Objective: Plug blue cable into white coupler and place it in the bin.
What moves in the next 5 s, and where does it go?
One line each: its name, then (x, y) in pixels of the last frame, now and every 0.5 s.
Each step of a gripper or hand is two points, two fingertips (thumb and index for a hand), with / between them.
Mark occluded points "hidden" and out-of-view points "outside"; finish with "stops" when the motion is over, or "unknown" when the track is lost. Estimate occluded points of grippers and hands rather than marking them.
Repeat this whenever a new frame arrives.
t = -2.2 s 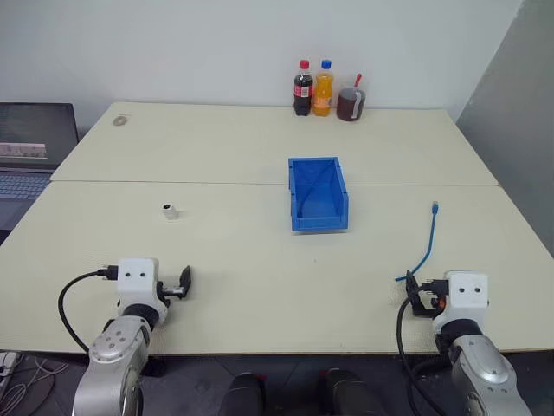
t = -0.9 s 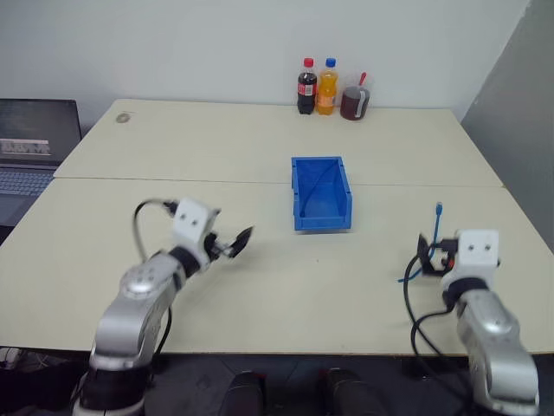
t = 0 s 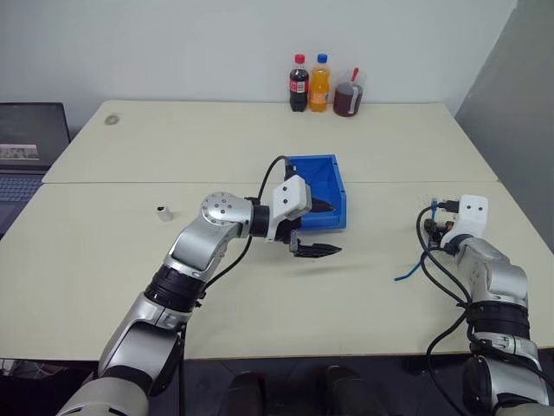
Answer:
blue network cable: (430, 248) (434, 248) (423, 262) (331, 272) (325, 277) (322, 280) (322, 280) (333, 274) (361, 258) (388, 242) (391, 250)
left gripper: (342, 250)/(335, 209) (330, 251)/(323, 212) (280, 266)/(264, 232) (243, 321)/(209, 296) (246, 297)/(219, 267) (250, 287)/(236, 251) (257, 293)/(257, 259) (269, 290)/(271, 267) (287, 283)/(287, 269) (305, 277)/(303, 272) (307, 284)/(304, 280)
right gripper: (427, 220)/(446, 220) (424, 221)/(430, 219) (397, 237)/(401, 234) (293, 269)/(295, 263) (304, 279)/(308, 259) (318, 288)/(327, 256) (330, 288)/(345, 253) (328, 284)/(344, 253) (320, 284)/(335, 260) (313, 285)/(326, 268) (302, 284)/(310, 272)

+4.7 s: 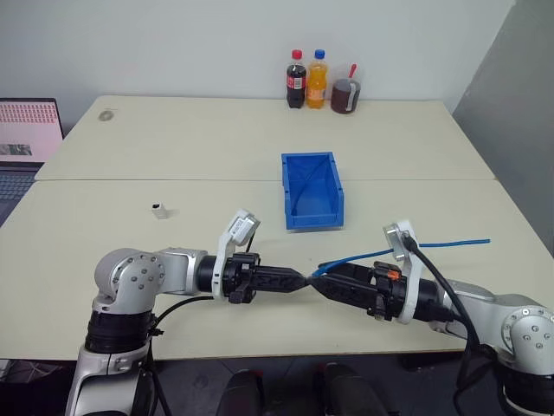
blue network cable: (396, 250) (389, 251) (388, 251) (386, 247) (387, 235) (388, 220) (398, 215) (409, 216) (409, 213) (406, 211) (395, 212)
white coupler: (160, 211) (160, 211) (160, 211) (160, 211) (165, 209) (166, 208) (166, 208) (168, 208) (222, 226) (290, 249) (307, 264)
left gripper: (308, 283)/(306, 278) (307, 285)/(304, 280) (309, 282)/(307, 278) (302, 284)/(299, 273) (228, 254)/(189, 246) (195, 223)/(150, 221) (191, 208)/(148, 208) (185, 205)/(159, 205) (235, 228)/(222, 223) (299, 258)/(297, 247) (317, 276)/(315, 264)
right gripper: (309, 280)/(319, 265) (300, 283)/(307, 273) (304, 275)/(308, 269) (306, 264)/(310, 261) (309, 251)/(313, 248) (311, 236)/(315, 233) (319, 230)/(322, 228) (326, 228)/(329, 226) (325, 237)/(329, 233) (323, 249)/(326, 244) (316, 254)/(319, 249)

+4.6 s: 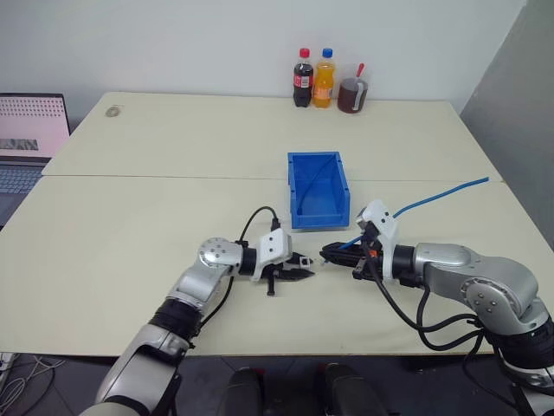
blue network cable: (400, 212) (393, 211) (387, 210) (381, 211) (379, 213) (368, 209) (365, 206) (354, 207) (344, 208) (336, 211) (339, 214)
white coupler: (305, 262) (307, 264) (309, 267) (311, 269) (311, 269) (310, 270) (310, 270) (302, 270) (299, 271) (299, 273) hidden
left gripper: (315, 274)/(313, 261) (317, 277)/(315, 264) (319, 280)/(318, 268) (320, 282)/(319, 270) (320, 282)/(319, 270) (319, 281)/(318, 269) (320, 281)/(318, 269) (313, 281)/(310, 269) (310, 282)/(307, 270) (311, 283)/(307, 271) (318, 283)/(315, 270)
right gripper: (319, 253)/(323, 248) (315, 255)/(318, 249) (311, 256)/(314, 251) (306, 258)/(309, 251) (306, 263)/(309, 255) (304, 264)/(306, 257) (307, 267)/(308, 260) (299, 265)/(300, 259) (290, 266)/(292, 259) (282, 270)/(286, 263) (288, 268)/(291, 260)
human hand: outside outside outside outside outside outside (544, 205)/(545, 211) (519, 196)/(519, 203) (510, 196)/(511, 202) (506, 197)/(508, 202) (506, 198)/(507, 204)

